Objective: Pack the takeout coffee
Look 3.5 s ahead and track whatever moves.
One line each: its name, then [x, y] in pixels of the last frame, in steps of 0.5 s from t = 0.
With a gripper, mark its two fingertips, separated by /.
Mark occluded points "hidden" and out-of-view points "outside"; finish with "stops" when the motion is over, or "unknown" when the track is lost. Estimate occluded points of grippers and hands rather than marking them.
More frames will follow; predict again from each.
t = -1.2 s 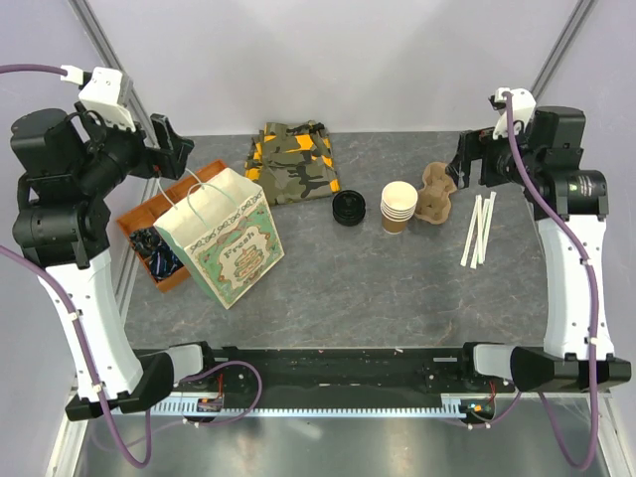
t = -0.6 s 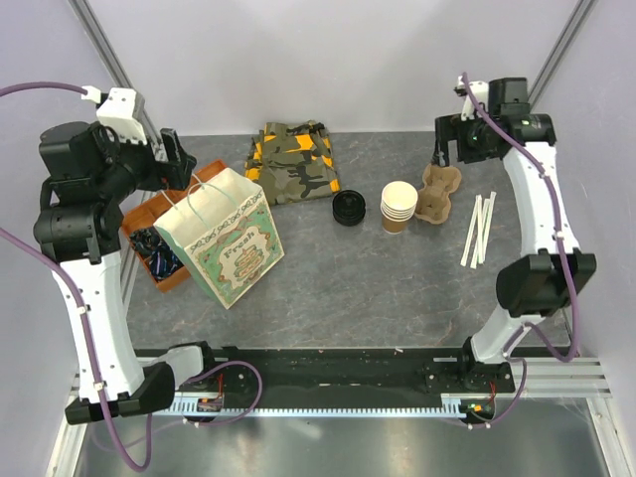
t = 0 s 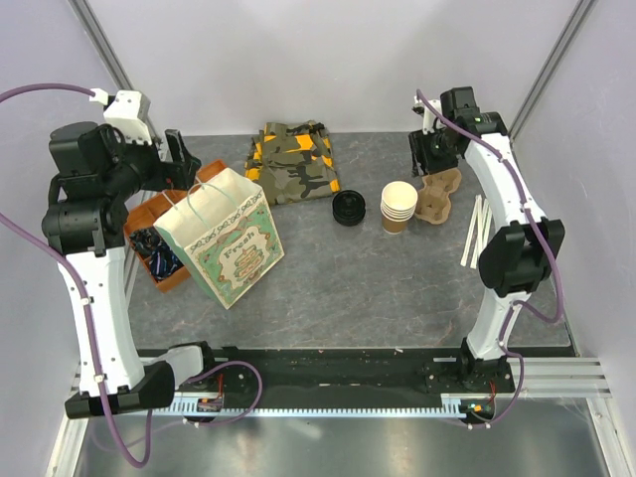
stack of paper cups: [397, 207] [397, 207] [398, 206] [395, 207] [394, 211] [393, 217] stops
robot's left gripper: [158, 157]/[197, 160] [157, 150]/[197, 156] [157, 148]/[198, 155] [172, 146]/[209, 156] [255, 125]/[280, 145] [369, 190]/[379, 196] [368, 207]/[383, 204] [377, 209]/[385, 205]
robot's right gripper: [414, 176]/[430, 172] [413, 185]/[421, 183] [414, 189]/[414, 189] [412, 192]/[412, 192] [410, 195]/[410, 195] [408, 199]/[408, 199] stops

